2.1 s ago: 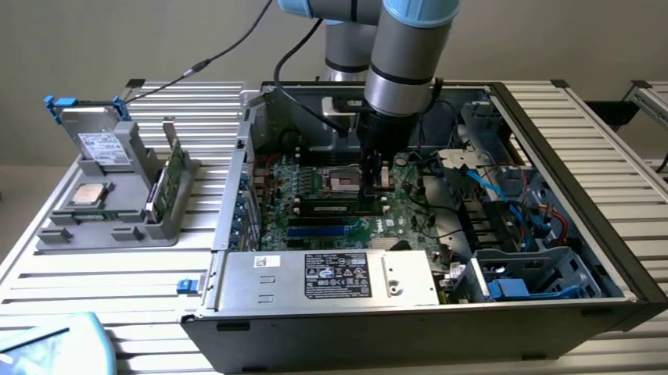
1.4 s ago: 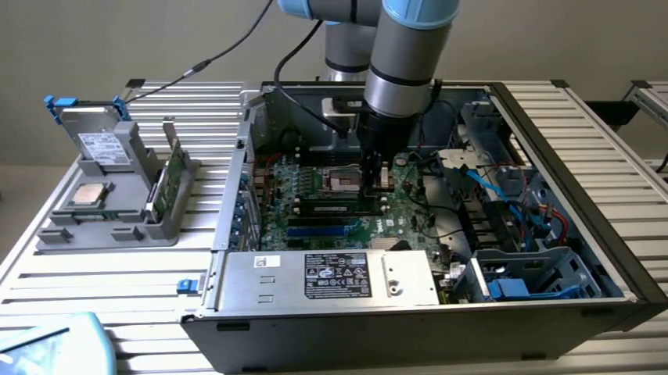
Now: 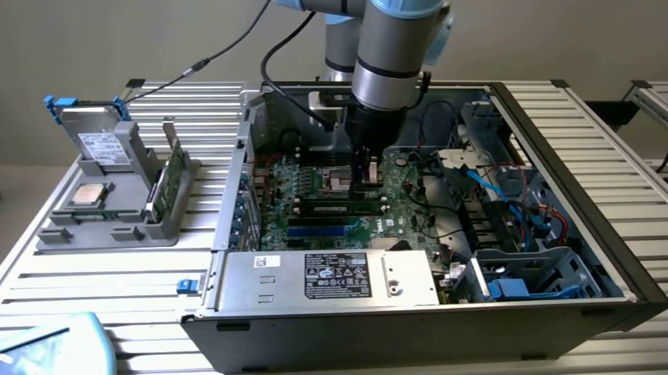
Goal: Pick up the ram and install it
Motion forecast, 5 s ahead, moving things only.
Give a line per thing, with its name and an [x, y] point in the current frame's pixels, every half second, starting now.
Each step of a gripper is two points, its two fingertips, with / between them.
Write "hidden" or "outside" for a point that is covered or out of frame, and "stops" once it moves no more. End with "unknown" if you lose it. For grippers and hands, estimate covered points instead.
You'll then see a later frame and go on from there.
gripper: [355, 196]/[356, 197] [349, 196]/[349, 197] [344, 197]/[344, 197] [343, 197]/[343, 197] [342, 198]/[342, 199] [341, 199]/[341, 200] [341, 200]/[341, 201] [341, 201]/[341, 201] [340, 198]/[340, 198] stops

